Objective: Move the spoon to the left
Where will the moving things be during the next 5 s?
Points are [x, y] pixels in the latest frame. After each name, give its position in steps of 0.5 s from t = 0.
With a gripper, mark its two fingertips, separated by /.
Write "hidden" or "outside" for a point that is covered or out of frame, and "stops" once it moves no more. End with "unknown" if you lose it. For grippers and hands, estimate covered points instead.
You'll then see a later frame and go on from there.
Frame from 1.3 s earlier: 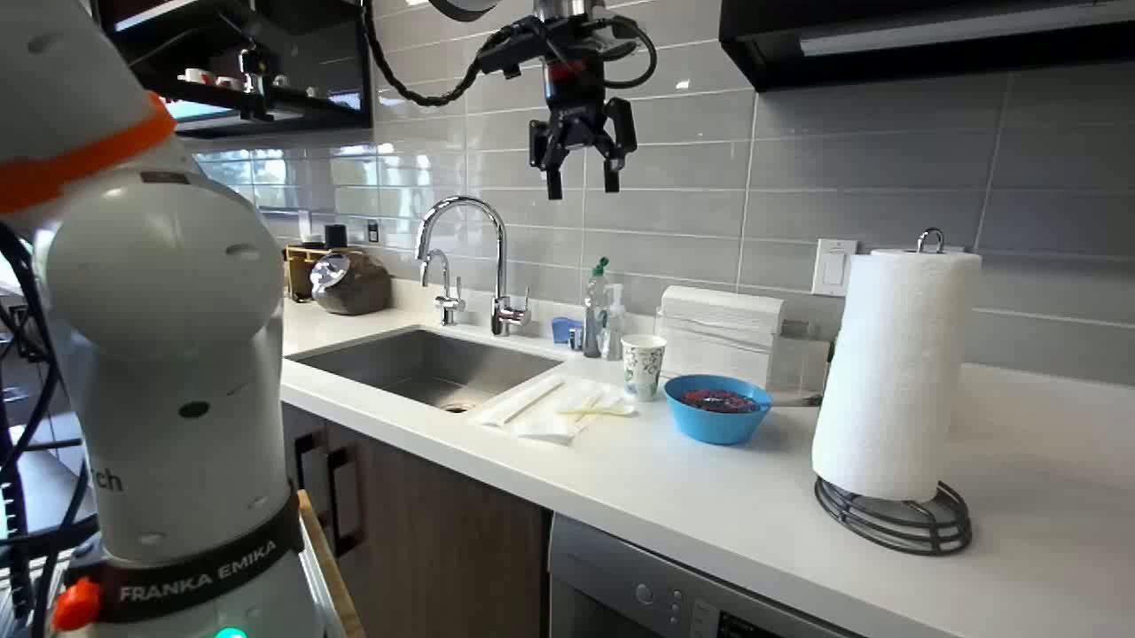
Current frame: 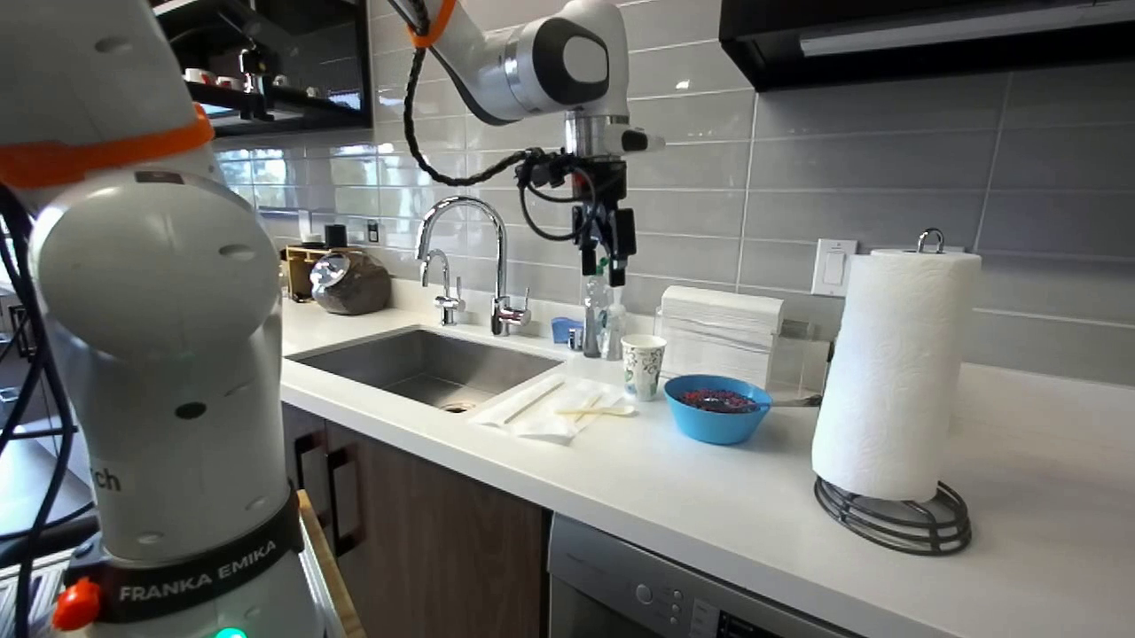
cream plastic spoon: [591, 413] [591, 413] [591, 413] [591, 413] [591, 413] [591, 413] [591, 413] [591, 412] [587, 403] [566, 381] [549, 370]
gripper: [619, 285]/[591, 275] [581, 331]/[564, 317] [579, 338]/[563, 320] [579, 377]/[566, 354] [579, 407]/[572, 390] [594, 414]/[586, 397] [601, 414]/[594, 400] [604, 415]/[599, 405] [601, 408]/[599, 404] [591, 381]/[589, 377] [557, 372]/[552, 369]

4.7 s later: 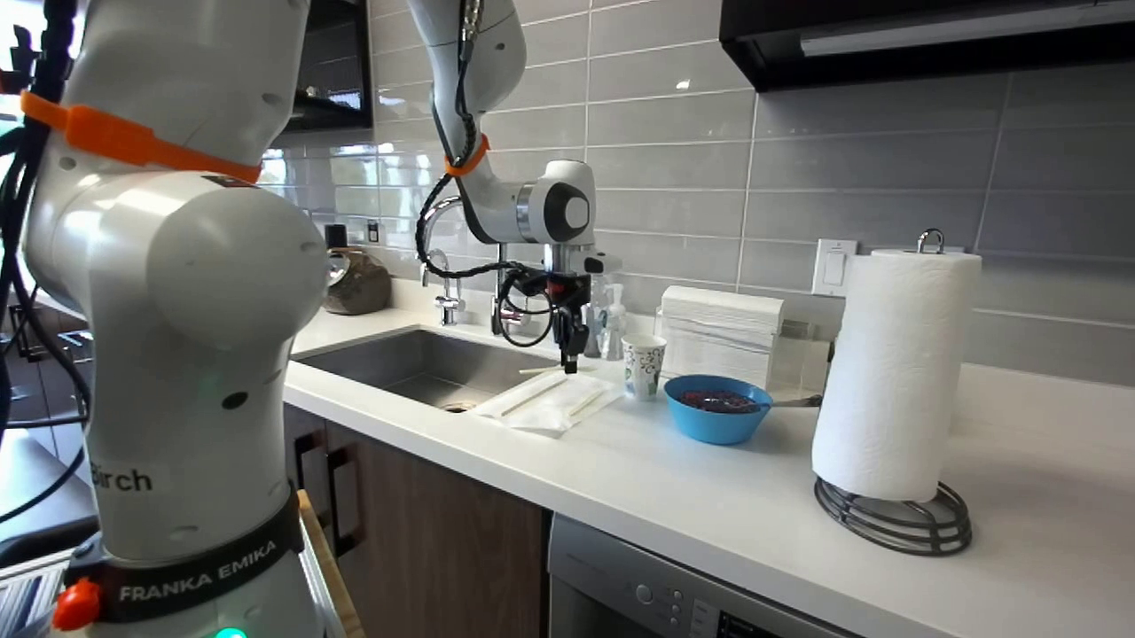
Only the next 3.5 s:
cream plastic spoon: [551, 369] [548, 371] [548, 378] [552, 387] [555, 396] stops
gripper: [573, 372]/[570, 369] [557, 372]/[551, 370] [564, 374]/[556, 372] [562, 386]/[554, 383] [565, 392]/[557, 389] [577, 372]/[550, 363] [561, 338]/[533, 326] [550, 318]/[525, 310]

